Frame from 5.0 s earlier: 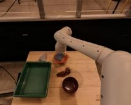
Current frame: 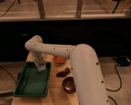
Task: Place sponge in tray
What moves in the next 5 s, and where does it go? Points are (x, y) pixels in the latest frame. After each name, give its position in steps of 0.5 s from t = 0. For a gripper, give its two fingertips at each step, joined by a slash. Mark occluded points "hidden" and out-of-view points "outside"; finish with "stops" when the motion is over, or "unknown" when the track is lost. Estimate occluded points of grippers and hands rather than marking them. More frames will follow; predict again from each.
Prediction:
blue sponge: (42, 68) (42, 68) (42, 69) (42, 70) (42, 71) (42, 72) (42, 73) (42, 74) (42, 74) (42, 75) (42, 76)
robot's right gripper: (41, 67)/(39, 68) (41, 69)/(38, 71) (40, 71)/(37, 72) (41, 71)/(37, 74) (40, 73)/(37, 75) (39, 74)/(38, 75) (40, 75)/(38, 76) (40, 75)/(38, 77) (40, 76)/(38, 77) (41, 75)/(37, 78) (41, 76)/(38, 78)

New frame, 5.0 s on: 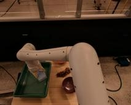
blue sponge: (42, 76) (42, 76) (43, 76) (43, 76) (43, 76) (43, 77) (44, 77) (44, 77) stops
robot's right gripper: (41, 76)/(38, 78) (41, 76)/(38, 78) (42, 76)/(38, 79) (42, 75)/(39, 78) (42, 77)/(40, 78) (42, 77)/(41, 78) (42, 77)/(40, 79) (42, 77)/(41, 79) (43, 77)/(41, 79) (43, 77)/(41, 79) (43, 77)/(41, 80)

